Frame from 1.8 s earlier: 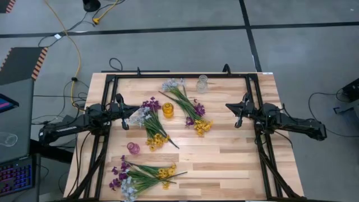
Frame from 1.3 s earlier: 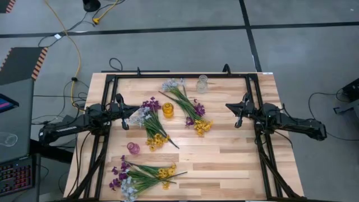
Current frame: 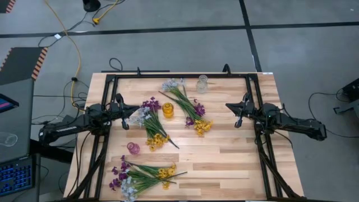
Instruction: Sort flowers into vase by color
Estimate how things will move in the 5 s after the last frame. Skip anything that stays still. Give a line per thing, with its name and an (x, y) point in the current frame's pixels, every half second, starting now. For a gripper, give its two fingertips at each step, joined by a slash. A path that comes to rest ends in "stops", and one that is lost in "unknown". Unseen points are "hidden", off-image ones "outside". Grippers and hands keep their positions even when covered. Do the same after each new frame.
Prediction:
robot's left gripper: (139, 108)/(139, 108) (137, 100)/(138, 103) (137, 97)/(139, 102) (138, 108)/(142, 109) (142, 126)/(148, 125) (143, 130)/(149, 127) (147, 130)/(153, 127) (148, 129)/(154, 126) stops

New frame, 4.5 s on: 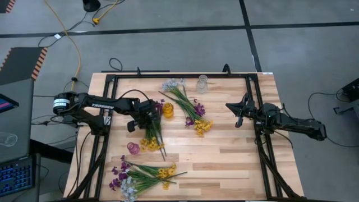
white flower bunch: (153, 127) (153, 126) (153, 126) (154, 126) (154, 126) (154, 126) (153, 125) (152, 121) (149, 115) (145, 105) (145, 92)
robot's left gripper: (151, 128)/(151, 128) (150, 128)/(152, 128) (150, 129)/(152, 128) (148, 127)/(150, 126) (148, 125)/(150, 124) (147, 124)/(149, 123) (148, 122)/(148, 122) (148, 116)/(148, 116) (145, 112)/(145, 112) (139, 102)/(139, 102) (142, 89)/(142, 89)

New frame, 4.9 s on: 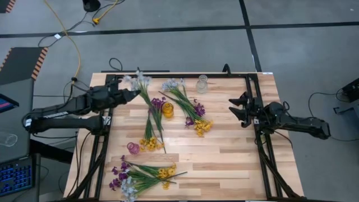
white flower bunch: (144, 93) (152, 88) (161, 85) (164, 85) (162, 87) (160, 88) (160, 88) (161, 86) (170, 68) (188, 54) (196, 53)
robot's left gripper: (141, 91)/(141, 91) (150, 88)/(150, 88) (159, 88)/(159, 88) (163, 90)/(163, 90) (163, 91)/(163, 91) (163, 91)/(163, 91) (163, 91)/(163, 91) (163, 90)/(163, 91) (162, 86)/(164, 92) stops
robot's right gripper: (229, 107)/(228, 99) (216, 105)/(217, 98) (195, 104)/(196, 96) (179, 105)/(179, 98) (169, 107)/(169, 100) (166, 108)/(165, 101) (166, 106)/(165, 103) (166, 101)/(166, 100) (174, 83)/(174, 83) (192, 64)/(192, 63) (198, 63)/(199, 62)

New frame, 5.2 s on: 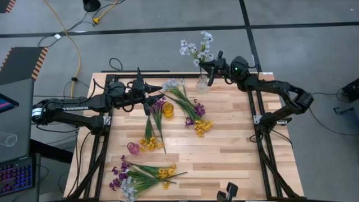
white flower bunch: (198, 53) (195, 58) (192, 62) (191, 62) (191, 61) (192, 61) (195, 63) stops
robot's left gripper: (162, 88)/(164, 94) (162, 88)/(164, 94) (162, 88)/(164, 95) (162, 89)/(164, 95) (162, 89)/(164, 95) (162, 89)/(164, 95) (162, 89)/(164, 95) (161, 91)/(163, 96) (155, 104)/(158, 107) (155, 117)/(158, 119) (155, 126)/(159, 127)
robot's right gripper: (198, 64)/(198, 63) (198, 67)/(198, 66) (194, 70)/(195, 69) (194, 70)/(194, 69) (195, 69)/(195, 68) (194, 72)/(196, 67) (200, 77)/(203, 73) (208, 79)/(210, 74) (210, 81)/(212, 76) (210, 82)/(212, 77) (207, 86)/(209, 81)

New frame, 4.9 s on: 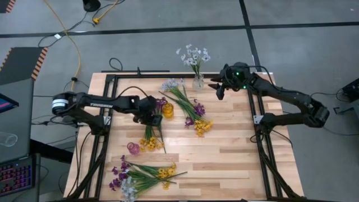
purple flower bunch: (158, 117) (158, 117) (158, 117) (158, 117) (158, 115) (157, 109) (153, 97) (143, 87) (137, 90) (135, 100) (133, 108)
robot's left gripper: (154, 125)/(159, 126) (157, 127)/(162, 128) (157, 127)/(161, 127) (157, 127)/(158, 127) (157, 126)/(157, 126) (155, 119)/(155, 119) (154, 108)/(154, 108) (146, 98)/(146, 98) (136, 103)/(136, 103) (136, 114)/(136, 114) (132, 123)/(133, 123)
robot's right gripper: (208, 85)/(210, 80) (205, 90)/(207, 85) (203, 95)/(205, 90) (203, 98)/(204, 92) (203, 98)/(204, 92) (203, 98)/(204, 92) (203, 98)/(204, 92) (203, 98)/(204, 92) (203, 99)/(204, 93) (202, 103)/(202, 97) (201, 105)/(201, 99)

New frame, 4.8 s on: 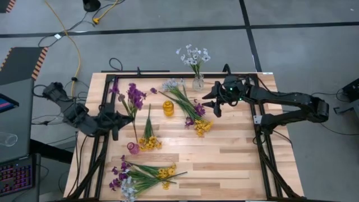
purple flower bunch: (133, 105) (132, 112) (131, 116) (134, 120) (137, 126) (137, 128) (137, 131) (135, 134) (130, 136) (128, 132) (129, 132)
robot's left gripper: (134, 119)/(134, 119) (131, 126)/(131, 126) (129, 127)/(129, 127) (132, 129)/(132, 130) (132, 135)/(132, 135) (131, 138)/(131, 138) (131, 136)/(131, 139) (130, 138)/(130, 143) (127, 138)/(127, 143) (124, 136)/(123, 140) (123, 128)/(123, 132)

